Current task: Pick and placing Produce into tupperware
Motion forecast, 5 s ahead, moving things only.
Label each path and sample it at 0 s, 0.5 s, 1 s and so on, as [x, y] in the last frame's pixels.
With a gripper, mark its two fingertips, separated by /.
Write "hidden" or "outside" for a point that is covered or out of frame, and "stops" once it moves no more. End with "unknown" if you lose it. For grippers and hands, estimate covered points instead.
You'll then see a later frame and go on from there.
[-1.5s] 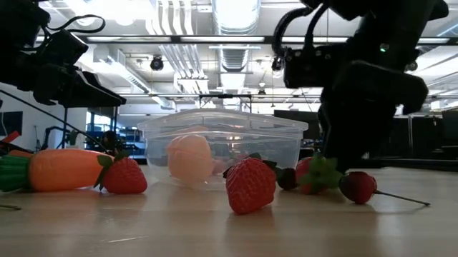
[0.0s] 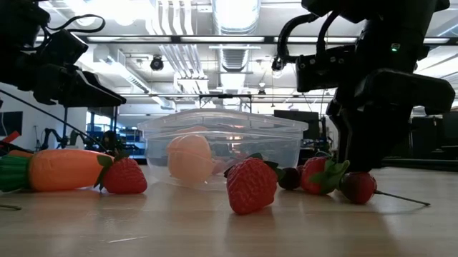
robot's right gripper: [346, 184]/[340, 179] [341, 179]/[337, 175] [327, 105]/[324, 109] [247, 99]/[255, 104] [270, 86]/[277, 93] [324, 110]/[342, 118] [321, 151]/[335, 152] [314, 169]/[325, 166] [302, 172]/[311, 169] [298, 183]/[308, 179] [296, 182]/[304, 179]

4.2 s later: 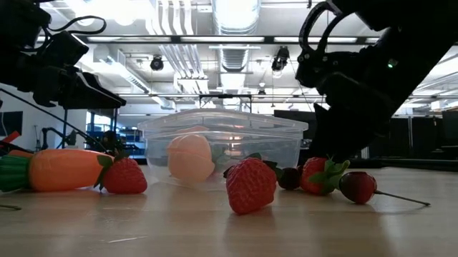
robot's right gripper: [299, 177]/[309, 173] [295, 181]/[305, 179] [298, 182]/[304, 180] [310, 177]/[317, 177] [287, 94]/[293, 97] [254, 86]/[262, 91] [254, 69]/[275, 83] [319, 55]/[338, 84] [344, 126]/[349, 133] [341, 130]/[344, 132] [303, 130]/[319, 135]

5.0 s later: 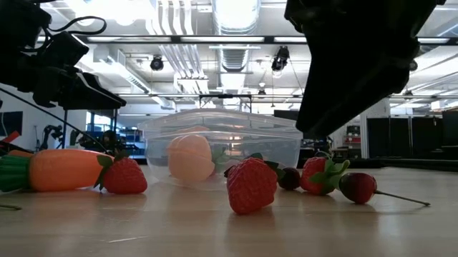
leafy red strawberry: [322, 176] [322, 176] [324, 175] [324, 175] [324, 175] [324, 175] [324, 175] [324, 175] [320, 175] [317, 173] [300, 136]
robot's right gripper: [303, 130]/[319, 135] [310, 153]/[325, 152] [304, 162]/[320, 162] [313, 179]/[327, 175] [315, 185]/[328, 179] [298, 176]/[312, 170] [295, 175]/[307, 169] [304, 183]/[313, 175] [316, 193]/[324, 187] [303, 189]/[312, 184] [304, 188]/[311, 185]

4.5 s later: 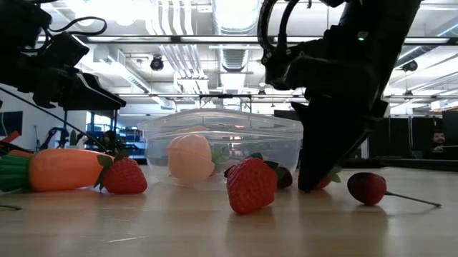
leafy red strawberry: [317, 173] [300, 136] [283, 99] [266, 61] [256, 168] stops
long-stemmed red cherry: [367, 188] [367, 188] [367, 188] [367, 188] [367, 188] [367, 188] [367, 188] [367, 188] [367, 188] [369, 189] [299, 83]
robot's right gripper: [303, 189]/[312, 184] [304, 188]/[311, 185] [303, 130]/[309, 132] [252, 66]/[262, 74] [231, 77]/[249, 90] [365, 87]/[351, 98] [387, 162]/[371, 156] [368, 197]/[361, 184] [368, 199]/[363, 189] [370, 197]/[367, 192] [296, 74]/[302, 78]

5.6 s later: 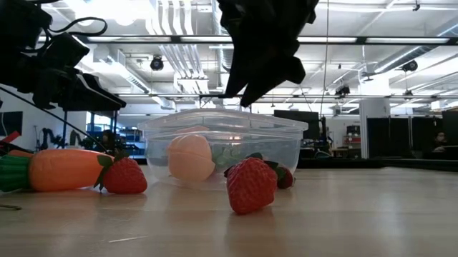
dark red cherry: [282, 178] [282, 178] [282, 178] [282, 178] [282, 178] [282, 178] [283, 176] [271, 100] [268, 94] [273, 136] [277, 169]
robot's right gripper: [230, 95]/[242, 104] [295, 103]/[306, 108] [299, 170]/[314, 169] [280, 171]/[298, 169] [265, 171]/[282, 170] [273, 177]/[283, 176] [276, 174]/[282, 174] [301, 96]/[305, 99] [227, 90]/[237, 96] [255, 46]/[266, 69] [273, 82]/[290, 116]

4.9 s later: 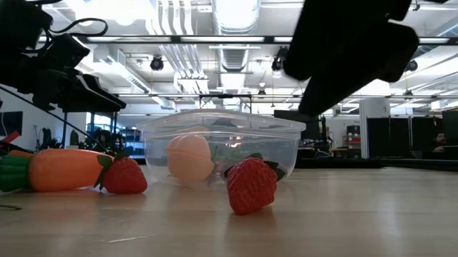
large red strawberry: [252, 184] [245, 184] [238, 183] [235, 183] [239, 182] [283, 91] [250, 81] [235, 160] stops
robot's right gripper: [290, 74]/[301, 109] [247, 140]/[273, 156] [207, 155]/[239, 166] [207, 188]/[248, 192] [222, 196]/[251, 198] [276, 123]/[293, 136] [230, 73]/[245, 81] [217, 85]/[236, 94] [231, 75]/[244, 83] [201, 22]/[206, 51] outside/[161, 30]

